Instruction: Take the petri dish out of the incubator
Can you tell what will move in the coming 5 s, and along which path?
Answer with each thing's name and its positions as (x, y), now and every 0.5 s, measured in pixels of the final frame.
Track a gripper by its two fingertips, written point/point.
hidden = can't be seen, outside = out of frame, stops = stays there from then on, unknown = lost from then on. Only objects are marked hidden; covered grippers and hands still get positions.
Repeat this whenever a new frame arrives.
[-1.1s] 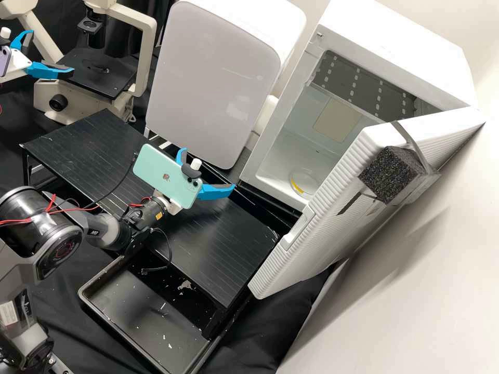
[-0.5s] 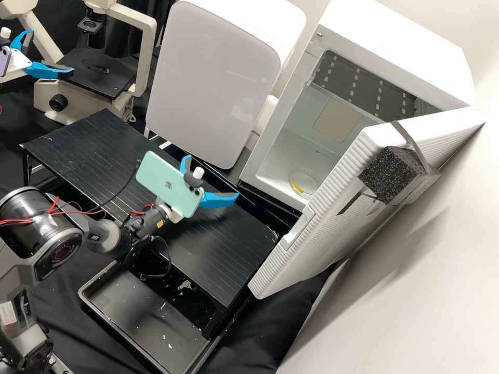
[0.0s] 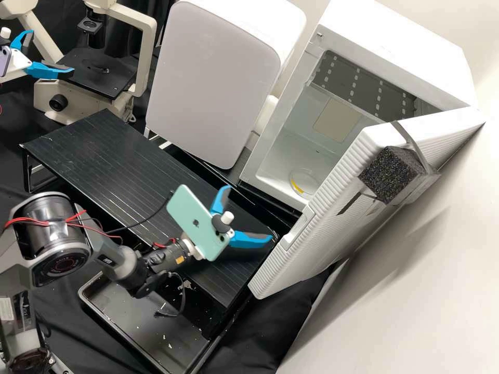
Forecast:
right gripper: (231, 186)/(272, 237) (271, 178)/(306, 228) (278, 174)/(312, 221) (285, 171)/(318, 214) (288, 167)/(323, 206) (287, 164)/(325, 200) (289, 163)/(327, 198) (290, 162)/(329, 197) (292, 161)/(330, 196) (294, 163)/(327, 192) (295, 164)/(326, 191)

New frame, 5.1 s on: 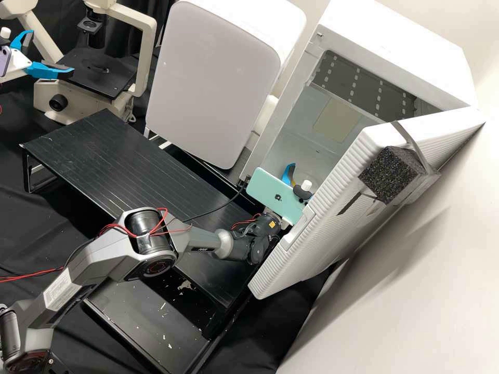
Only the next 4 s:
clear petri dish lid with yellow tape: (306, 182) (293, 186) (280, 191) (267, 195) (228, 194) (188, 193) (156, 192) stops
clear petri dish base: (305, 185) (299, 197) (293, 209) (287, 221) stops
right gripper: (295, 164)/(326, 191) (282, 167)/(314, 196) (270, 170)/(303, 201) (257, 174)/(292, 206) (215, 173)/(253, 200) (173, 172)/(214, 193) (139, 172)/(183, 189) stops

